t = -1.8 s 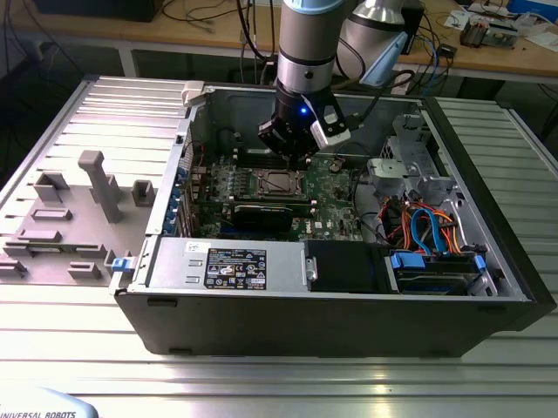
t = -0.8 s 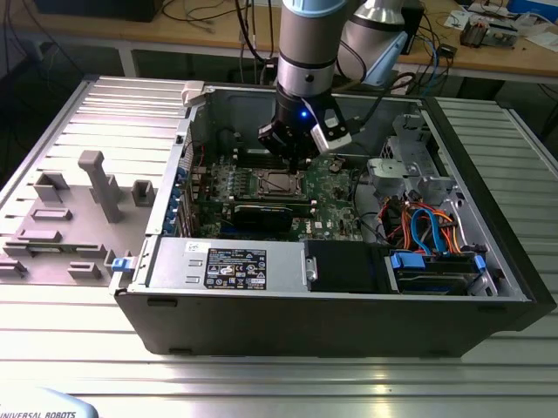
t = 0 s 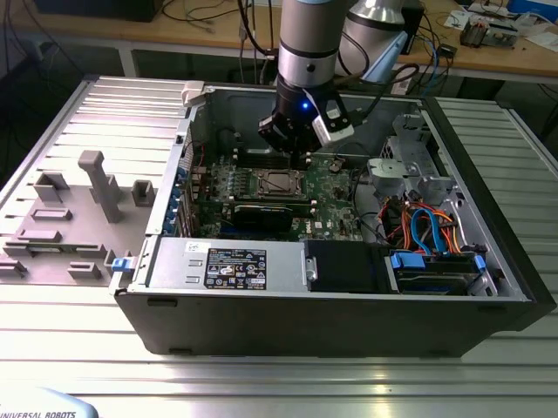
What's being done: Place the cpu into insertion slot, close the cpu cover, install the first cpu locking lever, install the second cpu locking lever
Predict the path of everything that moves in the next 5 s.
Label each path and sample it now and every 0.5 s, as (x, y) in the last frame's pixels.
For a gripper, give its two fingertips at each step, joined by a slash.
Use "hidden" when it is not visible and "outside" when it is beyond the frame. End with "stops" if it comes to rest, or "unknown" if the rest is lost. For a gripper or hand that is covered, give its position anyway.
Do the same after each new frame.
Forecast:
gripper: (294, 166)/(293, 166) (294, 166)/(293, 166) (294, 166)/(293, 166) (294, 166)/(293, 166) (294, 166)/(293, 166) (294, 167)/(293, 167) (294, 174)/(294, 174) (292, 177)/(292, 177) (291, 181)/(290, 181) (284, 182)/(284, 182) (284, 183)/(284, 183)

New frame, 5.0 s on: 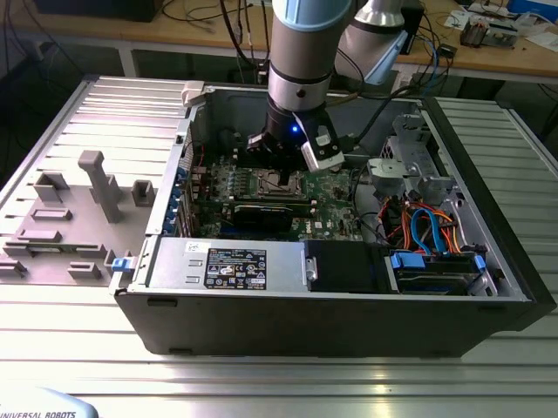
gripper: (284, 183)/(284, 183) (284, 183)/(284, 183) (284, 185)/(283, 185) (280, 186)/(280, 186) (272, 188)/(271, 188) (270, 190)/(270, 190) (269, 191)/(268, 191) (267, 192)/(267, 192) (265, 193)/(265, 193) stops

